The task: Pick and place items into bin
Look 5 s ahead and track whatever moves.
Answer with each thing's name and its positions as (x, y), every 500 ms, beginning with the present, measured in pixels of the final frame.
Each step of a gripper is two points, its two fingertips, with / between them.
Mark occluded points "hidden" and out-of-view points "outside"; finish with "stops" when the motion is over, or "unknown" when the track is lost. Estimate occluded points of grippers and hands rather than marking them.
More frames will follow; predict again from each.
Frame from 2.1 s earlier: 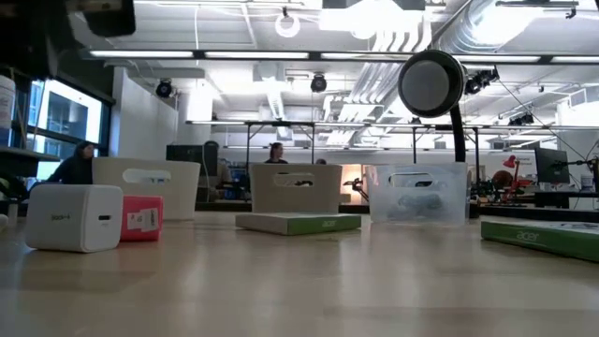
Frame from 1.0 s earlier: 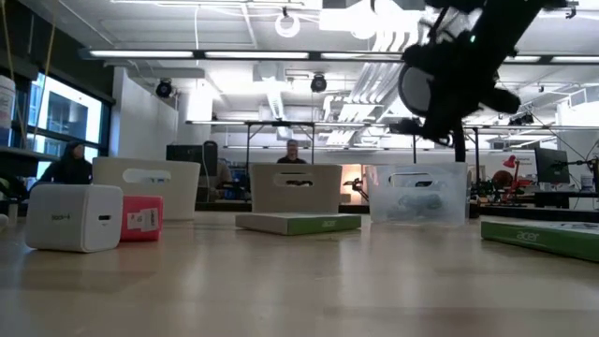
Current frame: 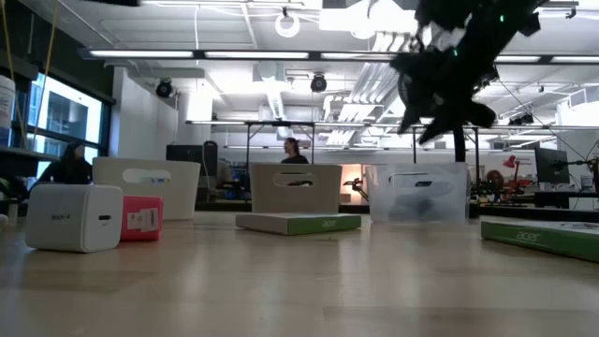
white bundled cable: (2, 222) (2, 222) (2, 222) (3, 222) (7, 225) (8, 228) (3, 222) (1, 227) (6, 174) (182, 158) (358, 142)
robot's left gripper: outside outside outside outside outside outside outside outside outside (227, 21)/(227, 21) (352, 120)/(352, 120)
robot's right gripper: (399, 134)/(416, 144) (384, 56)/(391, 71) (406, 24)/(409, 42) (405, 18)/(409, 38) (402, 10)/(406, 30) (403, 11)/(406, 30) (403, 11)/(406, 30) (403, 12)/(407, 31) (405, 15)/(409, 34) (408, 11)/(411, 31) (430, 5)/(431, 27)

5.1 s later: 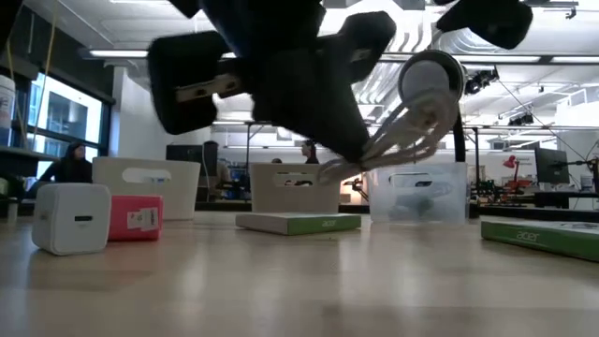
white bundled cable: (393, 139) (404, 230) (404, 230) (404, 230) (404, 230) (402, 230) (393, 230) (372, 223) (387, 198) (403, 173) (418, 148)
robot's left gripper: (362, 122)/(360, 122) (352, 135)/(313, 147) (242, 34)/(195, 30) outside (167, 2)/outside outside outside outside outside outside outside
robot's right gripper: (437, 4)/(436, 28) (472, 30)/(471, 54) (419, 123)/(426, 144) (411, 185)/(416, 197) (401, 179)/(414, 199) (415, 220)/(425, 234) (421, 246)/(427, 253) (401, 235)/(403, 236) (413, 126)/(415, 128) (437, 108)/(439, 108) (433, 152)/(436, 151)

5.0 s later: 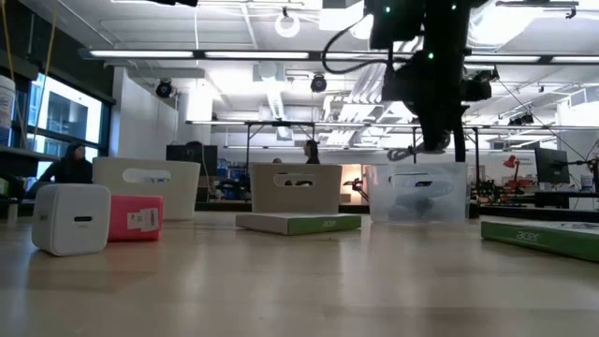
white bundled cable: (418, 148) (421, 191) (429, 191) stops
robot's left gripper: outside outside outside (198, 2)/outside (172, 58)/(153, 46) (143, 98)/(117, 89) (126, 132)/(94, 126) (141, 156)/(117, 149) (151, 166)/(124, 159) (156, 186)/(110, 179) (147, 186)/(124, 184)
robot's right gripper: (433, 152)/(436, 151) (427, 156)/(436, 154) (390, 114)/(405, 119) (407, 86)/(412, 89) (420, 48)/(413, 56) (402, 62)/(396, 72) (411, 89)/(404, 97) stops

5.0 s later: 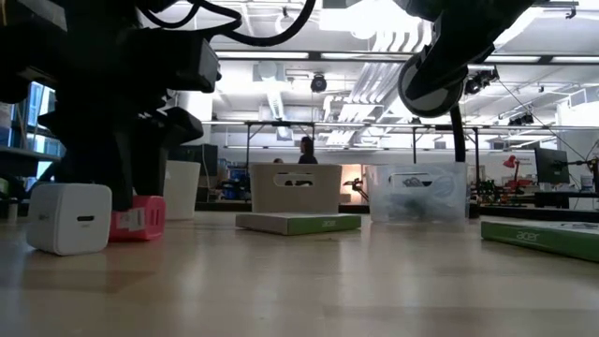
pink charger: (133, 218) (135, 218) (135, 218) (147, 196) (159, 173) (168, 129) (165, 119) (170, 144) (159, 163) hidden hidden
robot's left gripper: (147, 186)/(124, 184) (159, 187)/(126, 186) (155, 189)/(114, 186) (150, 188)/(127, 188) (164, 155)/(146, 152) (171, 105)/(162, 104) (163, 102)/(157, 104) (168, 133)/(163, 135) (162, 148)/(154, 153) (167, 148)/(157, 149) (180, 76)/(165, 70)

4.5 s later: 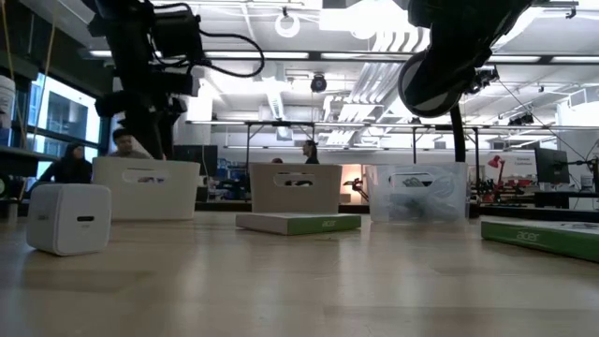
white cube charger: (69, 219) (69, 219) (69, 219) (69, 219) (69, 219) (69, 219) (69, 220) (89, 199) (137, 147) (185, 95) (180, 119)
robot's left gripper: (167, 148)/(157, 149) (180, 76)/(165, 70) (142, 25)/(107, 14) (98, 74)/(41, 65) (101, 113)/(40, 107) (104, 141)/(46, 139) (95, 168)/(34, 168) (92, 176)/(43, 176) (138, 119)/(102, 120) (204, 70)/(185, 71) (187, 104)/(174, 104)

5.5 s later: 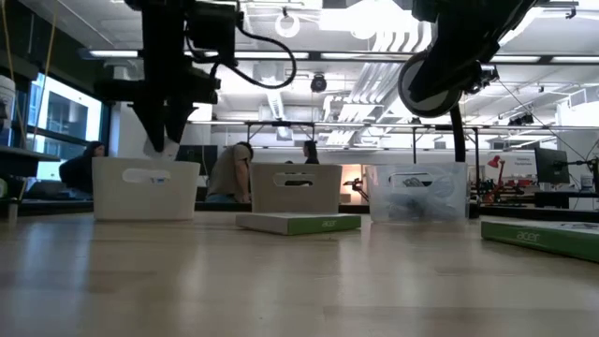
white cube charger: (161, 150) (155, 174) hidden hidden hidden hidden hidden hidden hidden hidden hidden
robot's left gripper: (169, 138)/(158, 139) (167, 162)/(158, 164) (166, 164)/(155, 166) (167, 145)/(152, 144) (246, 32)/(233, 29) (347, 13)/(331, 17) (393, 53)/(376, 71) (463, 86)/(445, 108) (488, 111)/(469, 135) (495, 155)/(473, 182) (506, 146)/(487, 175)
robot's right gripper: (411, 92)/(410, 101) (408, 92)/(409, 101) (408, 92)/(408, 101) (438, 106)/(435, 115) (574, 116)/(556, 128) outside outside outside outside outside outside

